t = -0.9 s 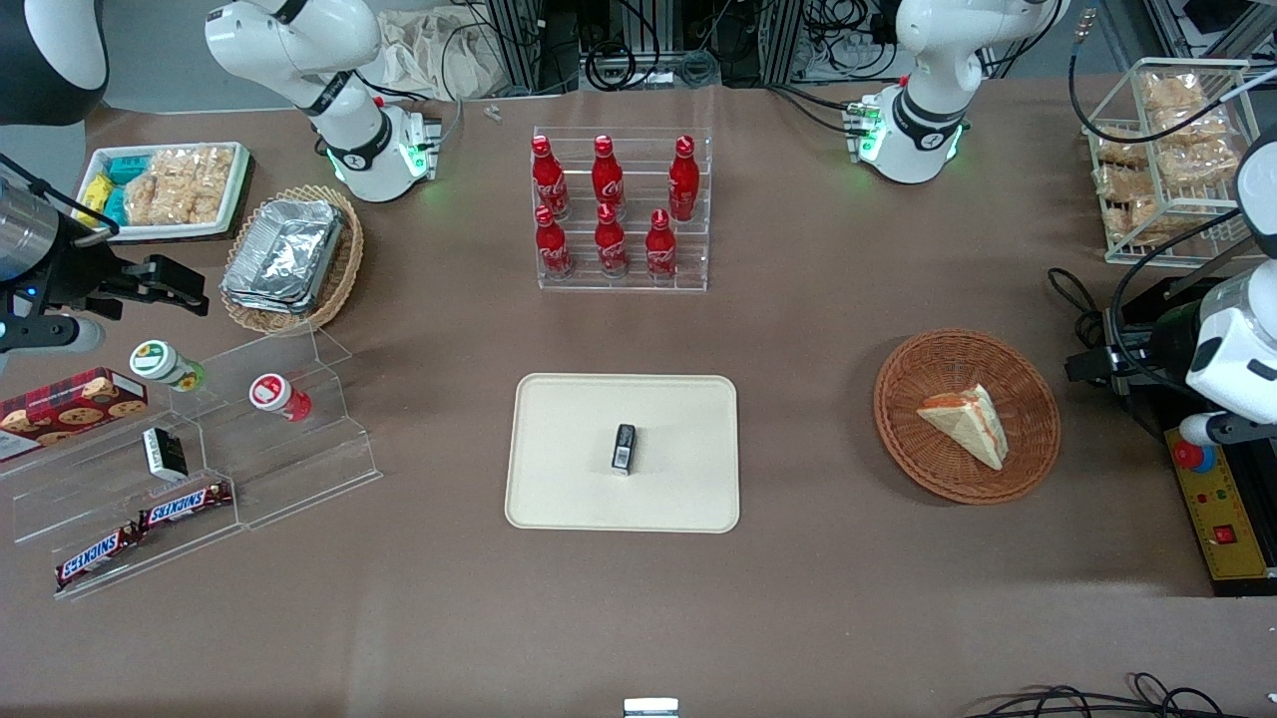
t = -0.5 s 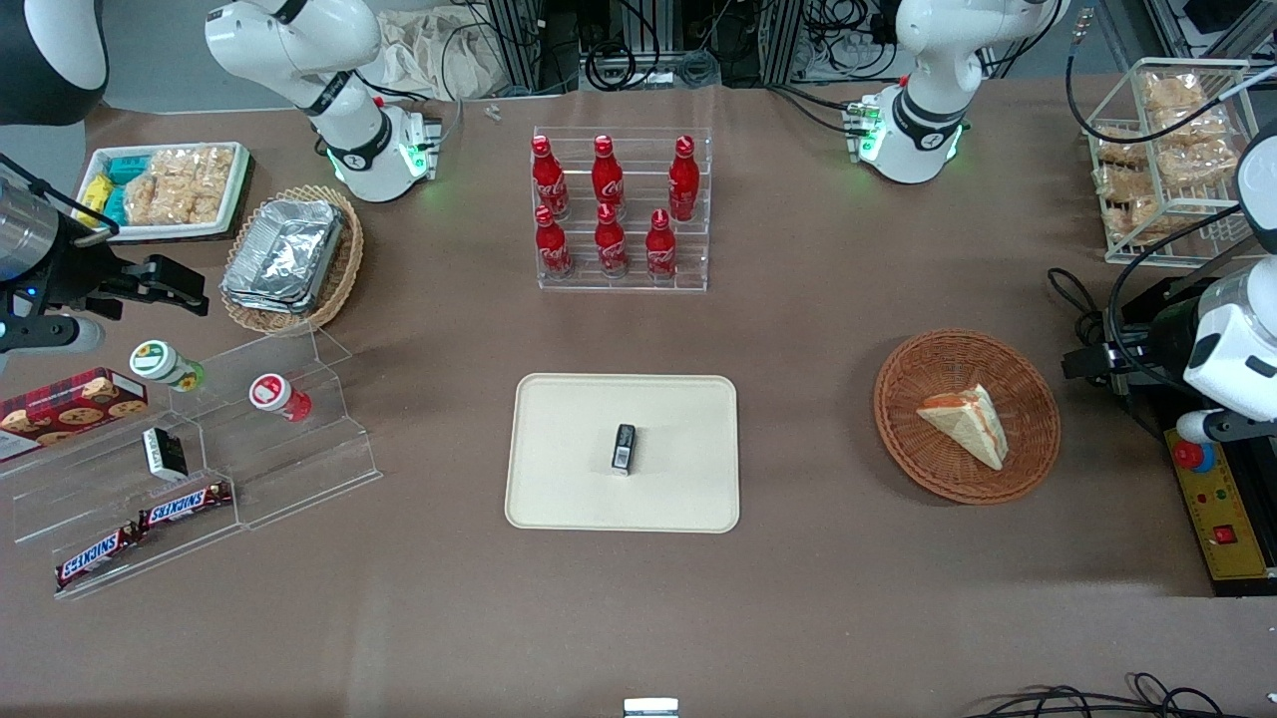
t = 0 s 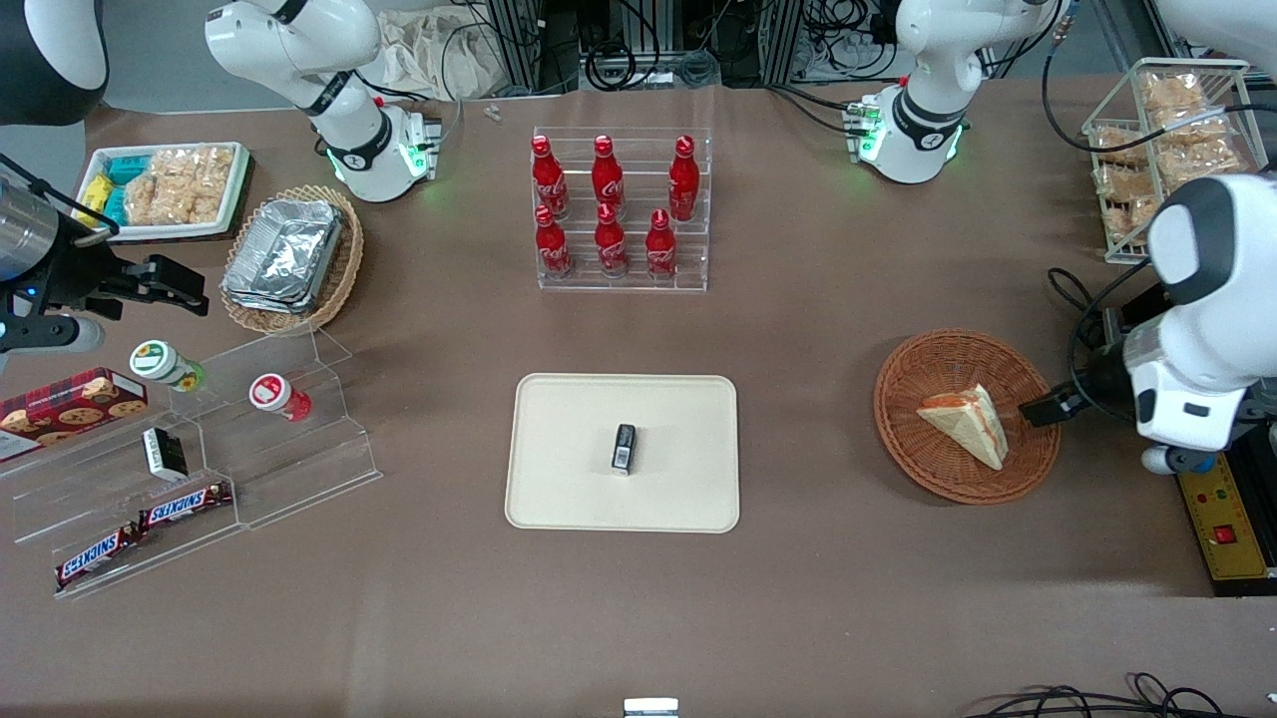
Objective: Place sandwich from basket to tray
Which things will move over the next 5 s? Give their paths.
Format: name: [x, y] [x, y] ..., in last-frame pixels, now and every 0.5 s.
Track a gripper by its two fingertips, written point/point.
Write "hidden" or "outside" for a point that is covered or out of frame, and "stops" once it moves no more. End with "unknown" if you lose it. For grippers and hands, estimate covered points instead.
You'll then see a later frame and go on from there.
wrapped triangular sandwich: [966, 425] [966, 425] [966, 425] [967, 421] [969, 415] [971, 408] hidden hidden hidden [706, 463] [706, 463]
gripper: [1035, 423]/[1086, 390] [986, 434]/[1020, 394] [975, 427]/[1006, 387] [963, 427]/[987, 396] [985, 427]/[997, 413] [989, 398]/[1002, 391] [819, 407]/[833, 404] [718, 448]/[730, 448] [707, 454]/[717, 454] [701, 467]/[744, 467] [774, 469]/[839, 462]

